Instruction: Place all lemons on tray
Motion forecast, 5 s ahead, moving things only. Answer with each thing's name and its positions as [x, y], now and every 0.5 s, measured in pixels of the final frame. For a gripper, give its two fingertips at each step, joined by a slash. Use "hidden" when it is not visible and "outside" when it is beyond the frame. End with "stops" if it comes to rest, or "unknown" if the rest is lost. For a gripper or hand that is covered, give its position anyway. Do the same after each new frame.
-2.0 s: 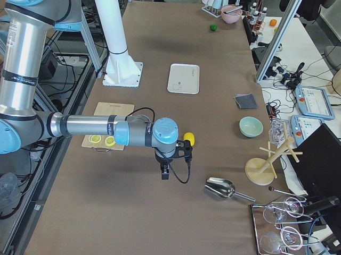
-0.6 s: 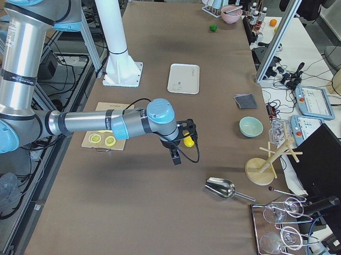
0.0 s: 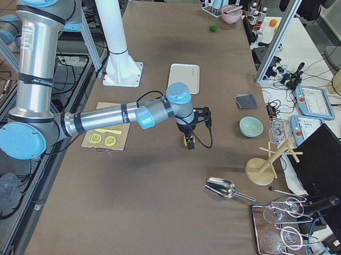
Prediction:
green lime: [213, 28] [213, 28] [213, 28] [213, 28] [214, 27] [215, 27] [214, 32] [210, 39] hidden hidden hidden
robot's left gripper: [208, 5]/[203, 9] [212, 16]/[207, 20] [215, 24]/[210, 29] [215, 26]/[210, 31] [213, 27]/[209, 32] [213, 28]/[210, 31] [215, 29]/[213, 32] [207, 41]/[206, 43] [197, 55]/[195, 57] [187, 67]/[186, 69] [192, 56]/[189, 58]
robot's right gripper: [190, 131]/[192, 147] [196, 120]/[197, 134] stops

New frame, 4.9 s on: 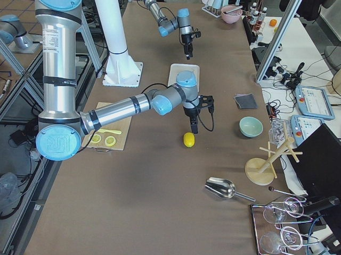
yellow lemon: [189, 140] [189, 140] [189, 140] [189, 140] [189, 140] [190, 138] [189, 123] [187, 105] [185, 91] [182, 87] [180, 84]
robot's left gripper: [189, 60]/[186, 63] [198, 45]/[195, 48] stops
robot's right gripper: [195, 119]/[196, 133] [195, 122]/[192, 136] [196, 127]/[188, 138] [195, 129]/[185, 138] [195, 134]/[184, 142] [194, 138]/[185, 145] [197, 125]/[189, 132] [194, 104]/[189, 111] [186, 87]/[183, 94] [181, 76]/[179, 83] [186, 71]/[184, 80]

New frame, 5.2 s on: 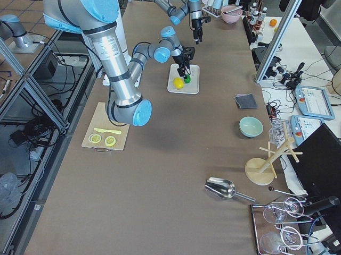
robot's left gripper: [200, 43]/[196, 46] [201, 42]/[197, 44] [208, 25]/[202, 29] outside/[206, 4] outside outside outside outside stops
robot's right gripper: [190, 69]/[187, 79] [200, 80]/[201, 90] [197, 110]/[202, 123] [181, 148]/[186, 165] [162, 169]/[162, 190] [155, 170]/[154, 191] [158, 168]/[157, 189] [160, 164]/[160, 184] [162, 161]/[161, 180] stops

